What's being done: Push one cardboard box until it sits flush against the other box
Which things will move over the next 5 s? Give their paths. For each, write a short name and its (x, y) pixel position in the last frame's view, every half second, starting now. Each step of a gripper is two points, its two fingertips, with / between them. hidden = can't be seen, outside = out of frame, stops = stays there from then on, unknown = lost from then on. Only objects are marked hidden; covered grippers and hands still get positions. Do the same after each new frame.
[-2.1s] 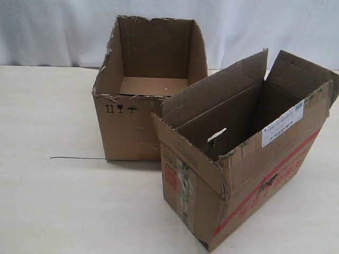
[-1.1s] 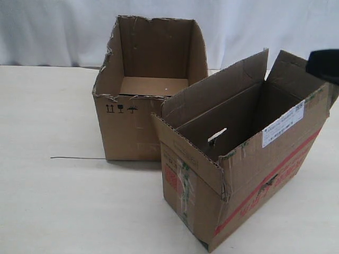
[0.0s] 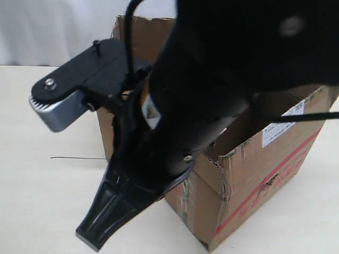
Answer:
narrow cardboard box with red print: (242, 148) (243, 147) (246, 146) (257, 140) (258, 138) (277, 122) (282, 117) stops
robot's right gripper: (113, 225)/(116, 219) (118, 230)/(120, 226) (174, 217)/(176, 213) (195, 202)/(196, 199) (197, 194)/(198, 191) (237, 175)/(238, 172) (240, 146)/(241, 143) (284, 66)/(288, 63) outside (326, 134)/(327, 135) (301, 126)/(302, 127)

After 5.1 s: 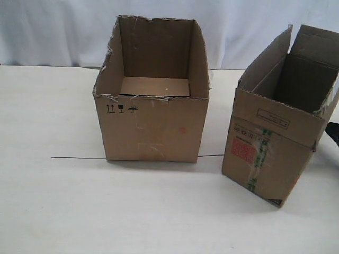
narrow cardboard box with red print: (283, 116) (289, 115) (280, 110) (280, 110) (274, 110) (267, 108) (261, 107) stops
robot's right gripper: (299, 123)/(299, 125) (282, 113)/(282, 115) (269, 95)/(270, 96) (303, 133)/(304, 135) (268, 131)/(269, 132) (245, 120)/(246, 121) (296, 110)/(297, 111) (278, 134)/(279, 135) (274, 136)/(275, 137) (310, 117)/(311, 118) (308, 152)/(310, 152)

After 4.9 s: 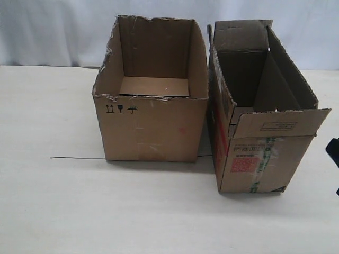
narrow cardboard box with red print: (261, 107) (261, 107) (261, 107) (259, 106) (251, 99) (247, 94) (247, 94) (247, 94) (247, 94) (245, 93) (244, 93)
robot's right gripper: (314, 145)/(316, 144) (296, 168)/(298, 167) (291, 165)/(292, 164) (275, 156)/(277, 156) (246, 137)/(248, 137) (242, 106)/(244, 106) (327, 52)/(330, 53) (260, 114)/(262, 115) (239, 113)/(239, 114) (235, 112)/(236, 113) (229, 104)/(229, 105)

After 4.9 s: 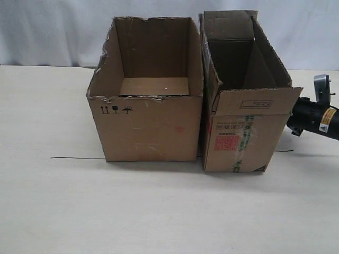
narrow cardboard box with red print: (244, 93) (244, 93) (244, 93) (243, 90) (242, 88) stops
robot's right gripper: (231, 106)/(231, 107) (265, 93)/(265, 94) (281, 111)/(282, 112) (246, 151)/(248, 150) (222, 138)/(224, 137) (213, 131)/(215, 130) (241, 133)/(243, 132) (288, 153)/(290, 151) outside outside outside

